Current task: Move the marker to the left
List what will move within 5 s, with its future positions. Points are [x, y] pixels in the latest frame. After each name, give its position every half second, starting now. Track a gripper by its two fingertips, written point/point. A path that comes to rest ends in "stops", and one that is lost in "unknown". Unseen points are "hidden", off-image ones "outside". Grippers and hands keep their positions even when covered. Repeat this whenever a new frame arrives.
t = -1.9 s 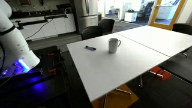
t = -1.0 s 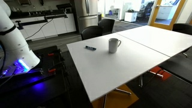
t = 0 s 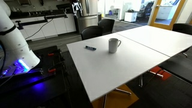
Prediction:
gripper: [77, 18]/[81, 16] [80, 26]/[84, 23] [83, 30]/[87, 27] [85, 32]/[87, 29] [85, 34]/[87, 31] [86, 39]/[89, 36] [89, 43]/[92, 40] [89, 45]/[92, 42] [89, 47]/[93, 44] [89, 48]/[93, 45] [90, 48]/[94, 45]

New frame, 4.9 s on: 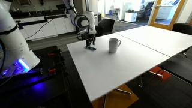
dark marker: [91, 48] [91, 48] [94, 45] [96, 42] [100, 37] [103, 35] [105, 36] [105, 37] [105, 39] [106, 42] [106, 43]
gripper: [90, 48]/[94, 45] [91, 49]/[93, 47] [92, 48]/[93, 47] [95, 45]/[96, 44] [100, 38]/[101, 38] [104, 35]/[105, 35] [105, 36]/[106, 36] [106, 38]/[106, 38] [107, 39]/[106, 39] [108, 40]/[106, 39] [107, 39]/[104, 37]

